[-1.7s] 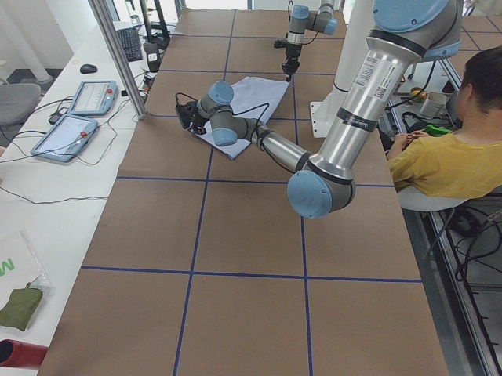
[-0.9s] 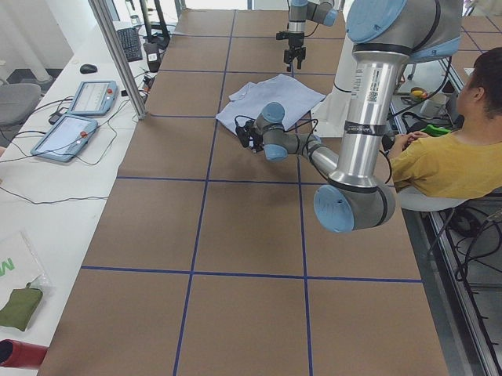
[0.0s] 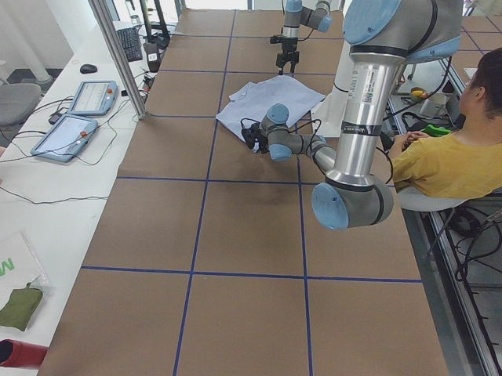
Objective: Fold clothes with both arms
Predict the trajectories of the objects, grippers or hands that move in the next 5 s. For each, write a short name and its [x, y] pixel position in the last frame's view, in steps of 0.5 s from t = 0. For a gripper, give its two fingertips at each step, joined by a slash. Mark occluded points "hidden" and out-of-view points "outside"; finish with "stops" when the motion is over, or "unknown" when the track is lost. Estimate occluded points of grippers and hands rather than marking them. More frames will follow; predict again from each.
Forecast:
light blue shirt: [270, 106] [270, 106] [264, 108] [255, 113] [245, 118] [242, 119] stops
robot's left gripper: [258, 151]/[253, 141] [256, 152]/[251, 143] [251, 149]/[250, 148] [224, 147]/[224, 147] [188, 138]/[188, 138] [184, 136]/[182, 129] [194, 136]/[191, 126] stops
robot's right gripper: [281, 77]/[291, 74] [280, 78]/[291, 75] [280, 79]/[290, 76] [279, 79]/[290, 76] [277, 79]/[288, 77] [273, 81]/[284, 80] [279, 90]/[290, 89] [282, 97]/[295, 97] [279, 100]/[291, 100] stops

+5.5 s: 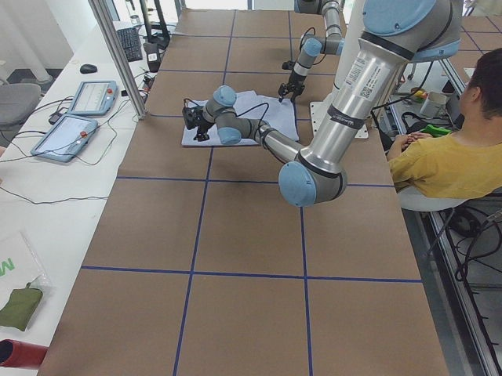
robot's left gripper: [195, 139]/[192, 129] [195, 139]/[192, 129] [196, 138]/[193, 127] [208, 137]/[205, 127] [255, 134]/[250, 124] [266, 134]/[260, 124] [268, 134]/[262, 124] [268, 135]/[262, 125] [269, 135]/[263, 125] [269, 135]/[263, 126] [279, 137]/[273, 127]
robot's right gripper: [280, 103]/[291, 102] [285, 104]/[286, 104] [287, 103]/[287, 103] [287, 101]/[288, 101] [288, 101]/[288, 101] [286, 101]/[292, 101] [286, 102]/[295, 101] stops

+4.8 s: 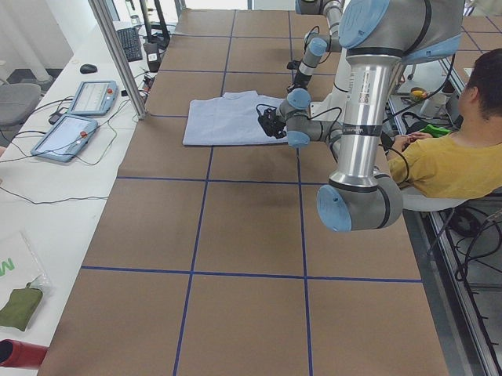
light blue shirt: [239, 120] [239, 120] [239, 120] [239, 120] [239, 120] [240, 120] [243, 118] [248, 116] [255, 115] stops
robot's left gripper: [272, 136]/[266, 126] [287, 139]/[280, 130] [295, 142]/[288, 133] [299, 144]/[293, 136] [296, 140]/[294, 139] [295, 137]/[295, 137] [298, 120]/[298, 120] [302, 100]/[302, 100] [303, 96]/[303, 96] stops
robot's right gripper: [291, 103]/[291, 103] [290, 102]/[291, 102] [291, 102]/[291, 102] [291, 102]/[291, 102] [291, 102]/[291, 102] [291, 102]/[291, 102] [290, 90]/[290, 90] [286, 69]/[286, 69] [294, 65]/[294, 65] [307, 68]/[307, 68] [300, 63]/[300, 63]

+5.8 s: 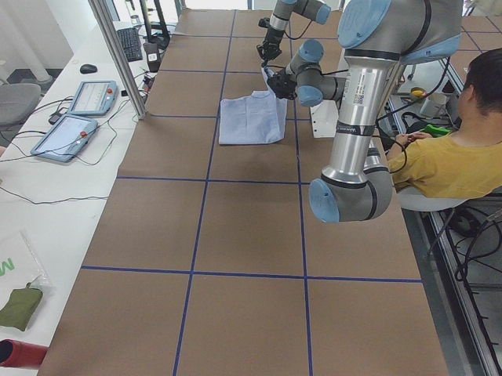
light blue shirt: [255, 114] [250, 114] [246, 114] [242, 114] stops
robot's left gripper: [276, 96]/[276, 96] [253, 105]/[253, 105] [235, 115]/[235, 115] [217, 131]/[217, 130] [200, 141]/[196, 131] [199, 143]/[196, 129] [200, 158]/[204, 143] [179, 190]/[192, 172] [167, 226]/[184, 206] [170, 235]/[186, 213] [178, 240]/[195, 217]
robot's right gripper: [262, 68]/[263, 68] [242, 79]/[243, 79] [234, 87]/[234, 87] [226, 93]/[226, 93] [205, 92]/[214, 92] [199, 79]/[213, 78] [204, 58]/[213, 54] [214, 31]/[218, 26] [222, 14]/[222, 8] [222, 14]/[222, 7] [226, 12]/[226, 6]

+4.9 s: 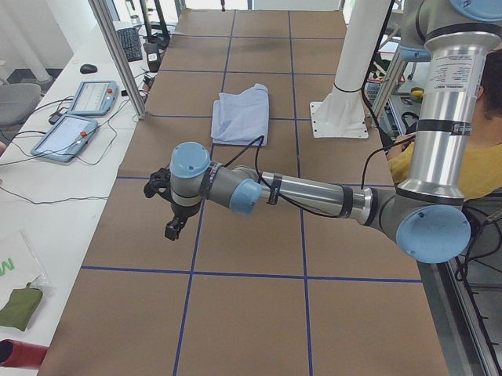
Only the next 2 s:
robot's left gripper: [176, 237]/[193, 215] [181, 248]/[197, 225] [184, 248]/[199, 224] [183, 246]/[198, 222] [181, 243]/[197, 220]

